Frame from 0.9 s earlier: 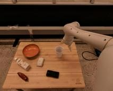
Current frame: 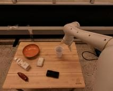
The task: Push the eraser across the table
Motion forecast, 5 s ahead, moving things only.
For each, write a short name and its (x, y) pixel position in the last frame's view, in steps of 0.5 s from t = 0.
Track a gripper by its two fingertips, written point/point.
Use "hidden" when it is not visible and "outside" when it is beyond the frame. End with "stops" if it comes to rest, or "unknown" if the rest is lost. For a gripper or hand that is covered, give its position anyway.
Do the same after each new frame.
robot's right gripper: (70, 52)/(60, 46) (70, 52)/(60, 46) (70, 52)/(60, 46) (70, 52)/(60, 46) (67, 55)/(55, 50) (59, 64)/(46, 61) (51, 71)/(37, 70) (48, 73)/(34, 73) (44, 74)/(36, 75) (40, 75)/(39, 75) (42, 74)/(41, 74)

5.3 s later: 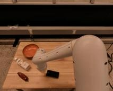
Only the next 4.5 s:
black rectangular eraser: (53, 74) (54, 74) (56, 74) (58, 74) (60, 74) (62, 75) (67, 77) (73, 79) (75, 80) (75, 80)
robot's right gripper: (43, 73)/(43, 73) (44, 74)/(44, 74) (47, 73)/(46, 73) (51, 73)/(50, 72) (54, 72)/(53, 72) (56, 72)/(55, 72) (59, 72)/(58, 72) (67, 72)/(66, 72) (72, 72)/(71, 72) (72, 69)/(71, 68)

